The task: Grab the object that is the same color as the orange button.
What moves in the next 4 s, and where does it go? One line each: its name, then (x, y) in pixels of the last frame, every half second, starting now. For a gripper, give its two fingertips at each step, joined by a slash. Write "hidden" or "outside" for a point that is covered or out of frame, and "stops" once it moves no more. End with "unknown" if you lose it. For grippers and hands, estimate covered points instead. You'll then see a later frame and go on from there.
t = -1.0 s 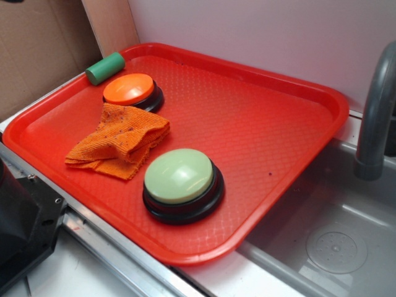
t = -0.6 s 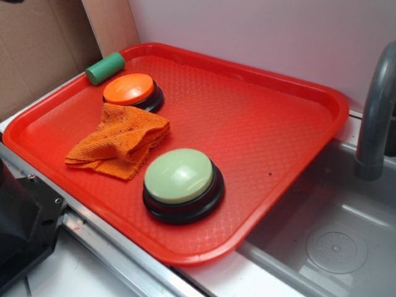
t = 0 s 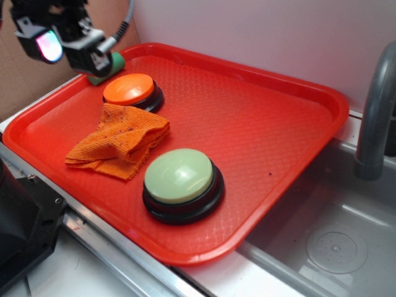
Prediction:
orange cloth: (118, 141) (118, 141) (118, 141) (118, 141) (118, 142) (117, 142) (105, 127) (88, 91) (94, 50)
robot's right gripper: (62, 63)/(101, 72) (102, 112)/(141, 115) (110, 133)/(152, 135) (113, 143)/(157, 148) (120, 151)/(152, 154) (127, 152)/(143, 153) (108, 127)/(121, 129) (83, 67)/(92, 71) outside/(111, 2)

